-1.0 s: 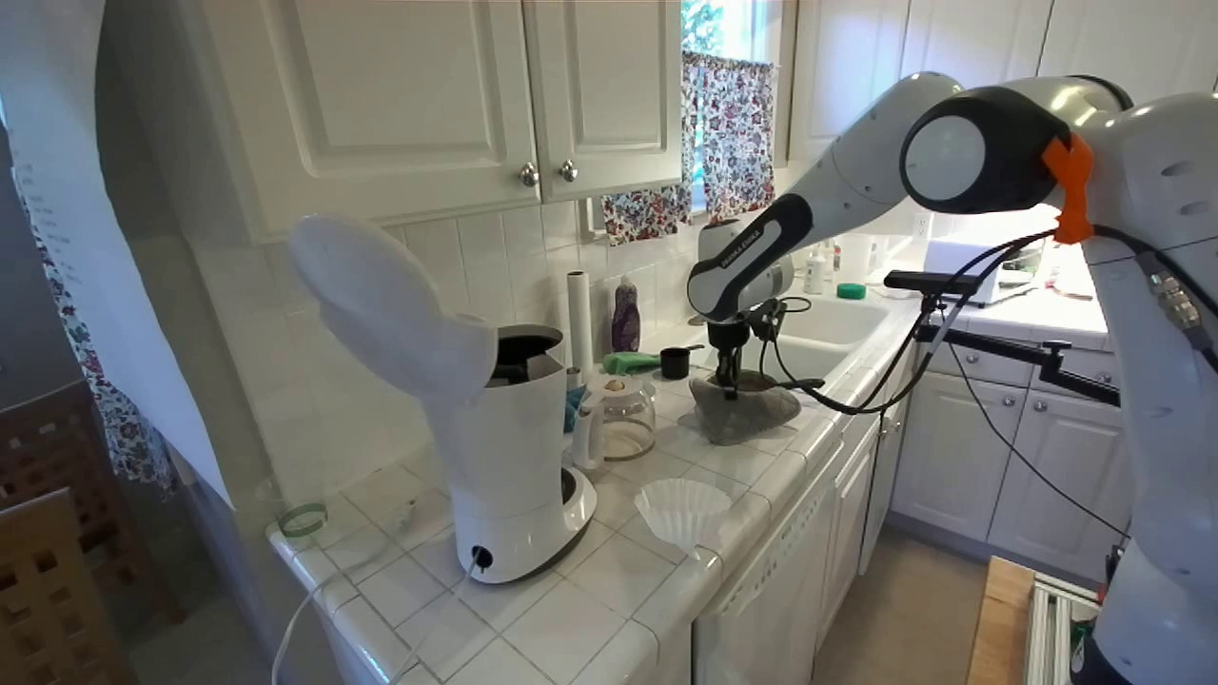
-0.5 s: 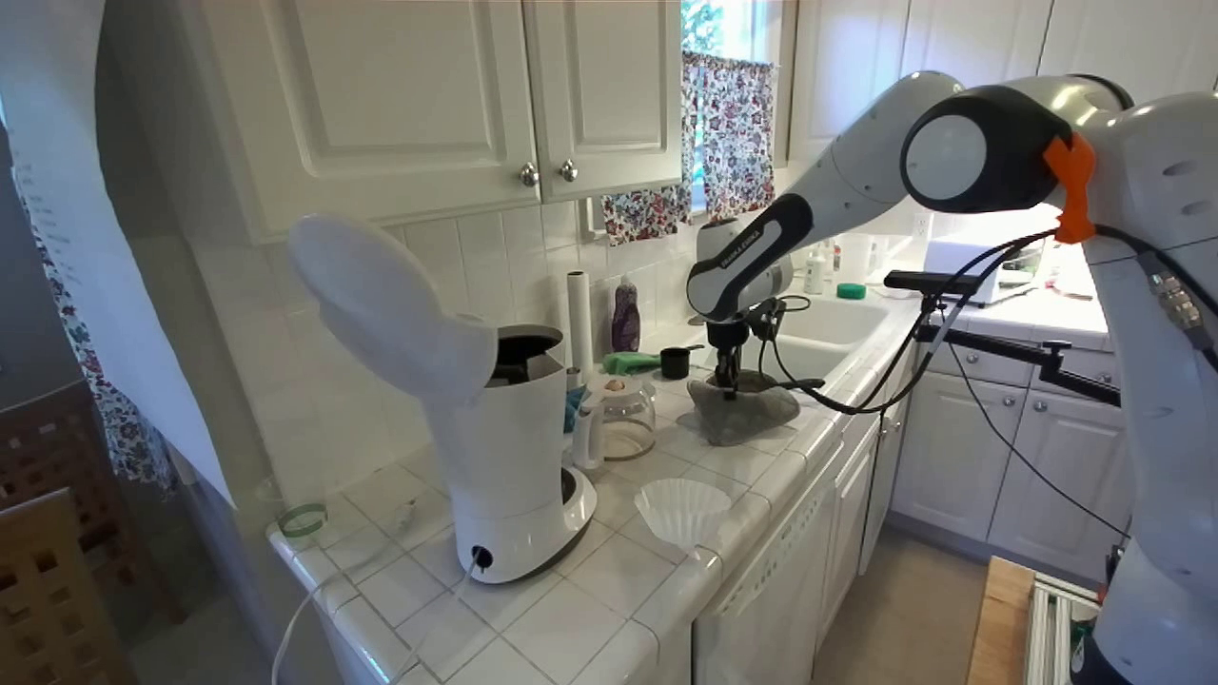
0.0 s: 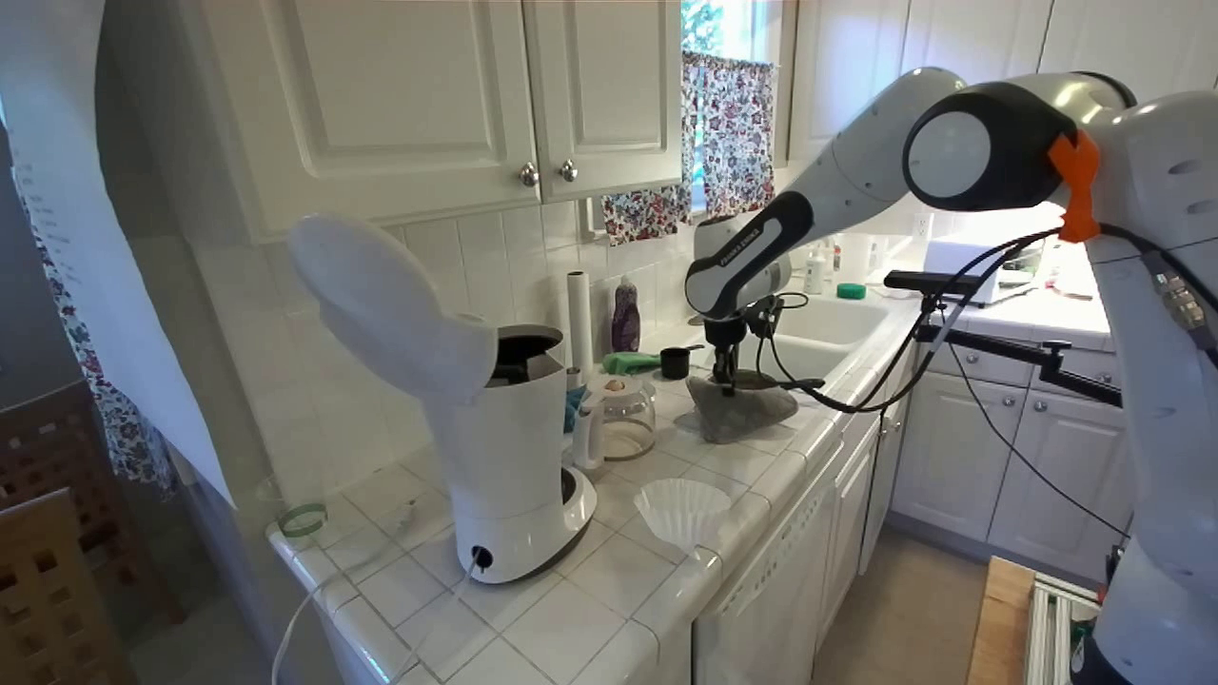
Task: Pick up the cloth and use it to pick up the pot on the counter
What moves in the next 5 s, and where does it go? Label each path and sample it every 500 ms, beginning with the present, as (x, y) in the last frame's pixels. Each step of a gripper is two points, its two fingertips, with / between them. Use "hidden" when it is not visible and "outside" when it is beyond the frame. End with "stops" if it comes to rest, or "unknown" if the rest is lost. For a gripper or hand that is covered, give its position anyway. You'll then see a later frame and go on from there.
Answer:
gray quilted cloth: (738, 405) (733, 397) (723, 395) (709, 401) (702, 410) (710, 421) (715, 442) stops
gripper: (730, 392)/(730, 394) (725, 381)/(724, 383) (715, 376)/(714, 378) (697, 381)/(697, 383) (690, 390)/(691, 392) (700, 404)/(701, 406) (703, 408)/(708, 419) (697, 392)/(706, 416) (693, 383)/(689, 403) (711, 369)/(691, 383) (717, 353)/(693, 365)

